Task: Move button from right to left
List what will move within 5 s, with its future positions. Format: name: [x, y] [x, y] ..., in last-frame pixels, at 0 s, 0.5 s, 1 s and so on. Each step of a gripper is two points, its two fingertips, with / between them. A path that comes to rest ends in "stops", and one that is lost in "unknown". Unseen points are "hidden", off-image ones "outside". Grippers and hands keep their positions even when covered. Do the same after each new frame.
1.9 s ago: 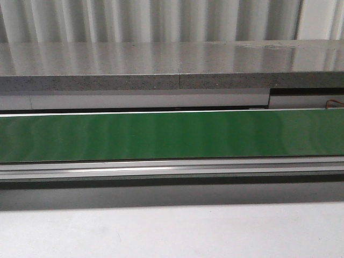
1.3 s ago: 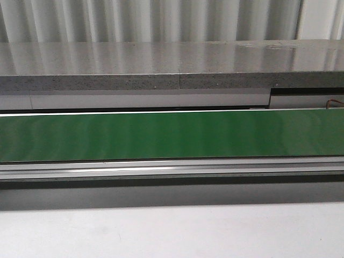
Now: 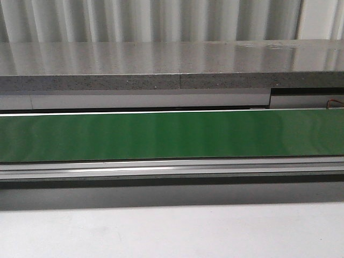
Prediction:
push button with yellow cap and blue base: hidden hidden hidden hidden hidden hidden hidden hidden [343, 121] [343, 122] [336, 122]

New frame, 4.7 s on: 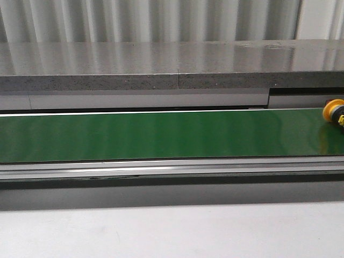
push button with yellow cap and blue base: [343, 122] [331, 123] [312, 123] [293, 124] [273, 124] [253, 125] [233, 125] [213, 126] [192, 126] [171, 126] [151, 127]
robot's left gripper: outside outside outside outside outside outside outside outside [57, 52]/[93, 41] [142, 105]/[179, 89] [136, 159]/[177, 148]

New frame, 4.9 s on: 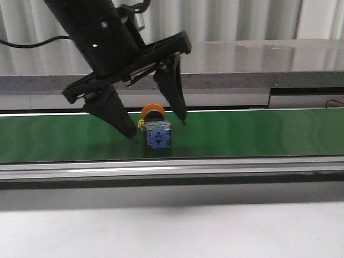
push button with yellow cap and blue base: [155, 127] [145, 126] [130, 110] [106, 87] hidden hidden hidden hidden hidden hidden hidden
robot's left gripper: [143, 153]/[184, 140] [139, 158]/[169, 151] [143, 149]/[163, 144] [47, 104]/[68, 101] outside outside outside outside outside outside outside

